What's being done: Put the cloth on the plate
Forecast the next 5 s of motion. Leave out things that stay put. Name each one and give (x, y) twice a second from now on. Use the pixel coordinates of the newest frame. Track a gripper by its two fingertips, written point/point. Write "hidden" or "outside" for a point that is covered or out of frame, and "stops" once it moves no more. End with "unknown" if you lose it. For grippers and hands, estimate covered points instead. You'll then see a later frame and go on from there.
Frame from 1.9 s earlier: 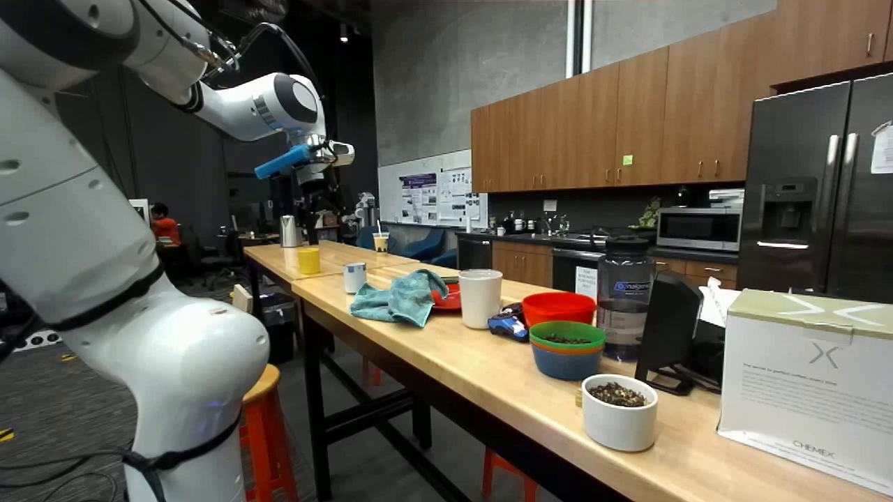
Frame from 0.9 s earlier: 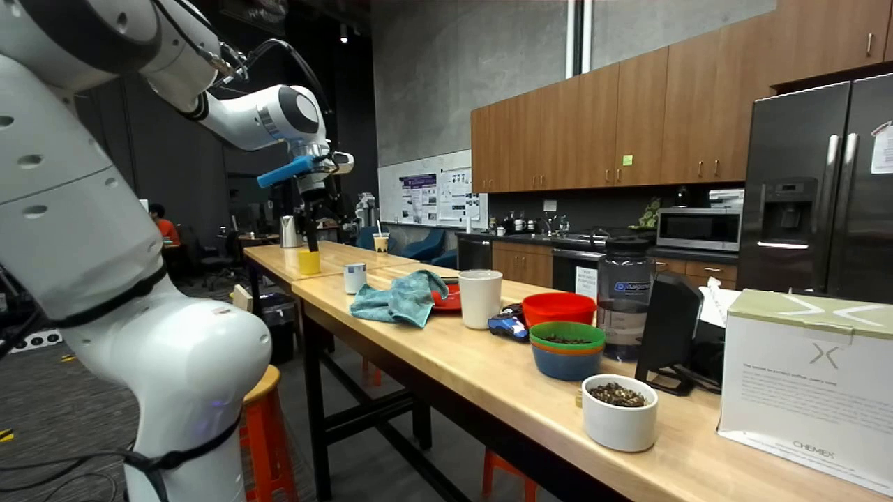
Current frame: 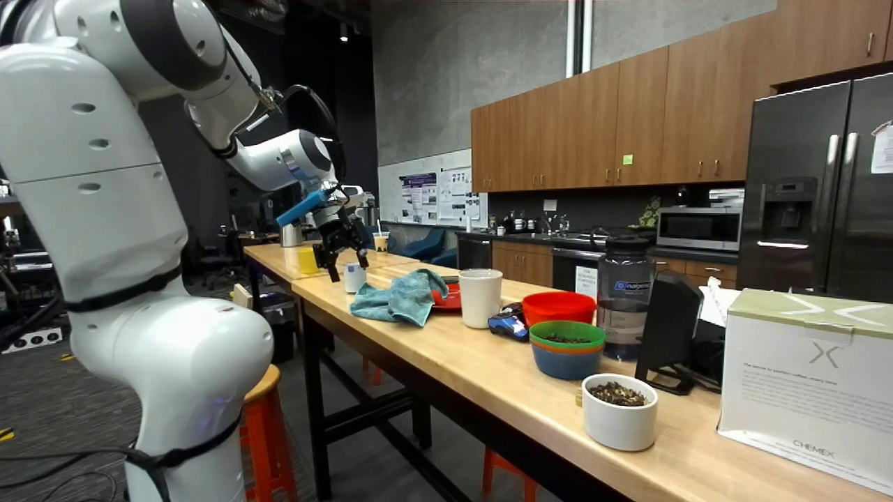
gripper: (365, 269)/(339, 282) (380, 277)/(356, 293) (380, 280)/(355, 296) (381, 279)/(357, 295) (390, 277)/(367, 294) (387, 297)/(365, 315) (398, 303)/(377, 319) (400, 310)/(380, 321) (391, 304)/(370, 316) (400, 297)/(380, 313) (408, 305)/(389, 322)

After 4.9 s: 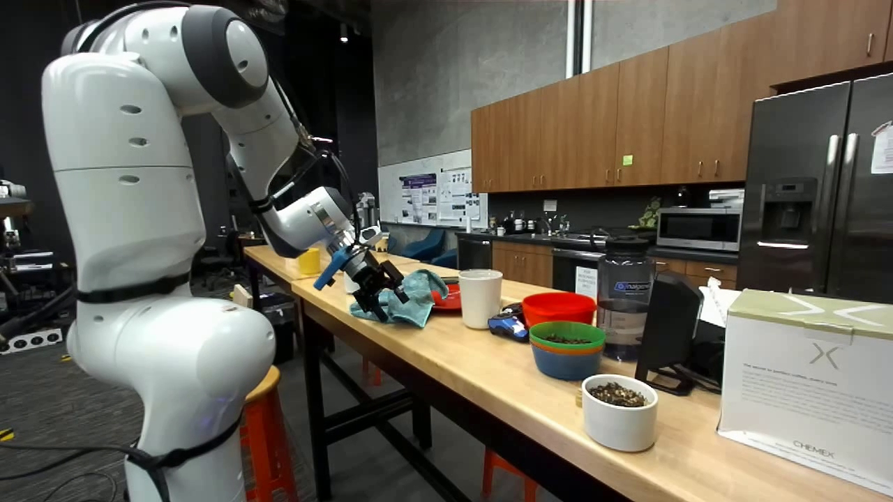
teal cloth: (400, 298) (400, 298) (400, 298) (400, 298) (402, 294) (418, 283) (434, 280) (427, 292) (420, 300) stops
gripper: (407, 303)/(387, 320) (409, 308)/(393, 322) (406, 319)/(402, 323) (408, 317)/(408, 318) (433, 275)/(432, 276) (449, 241)/(449, 242) (473, 221)/(473, 222) (481, 260)/(480, 261) (484, 270)/(483, 274) (483, 258)/(474, 277) (452, 233)/(435, 259)

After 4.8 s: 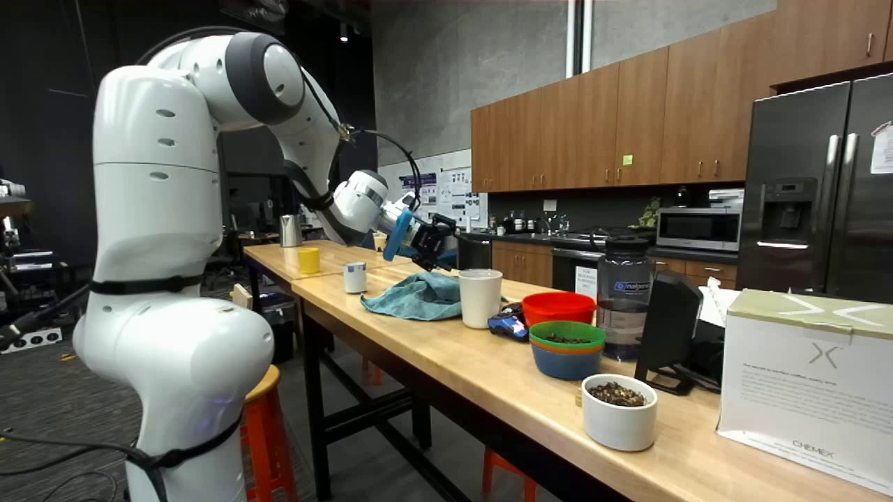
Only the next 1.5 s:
gripper: (467, 242)/(453, 268) (428, 231)/(406, 254) (401, 242)/(377, 261) (374, 267)/(348, 282)

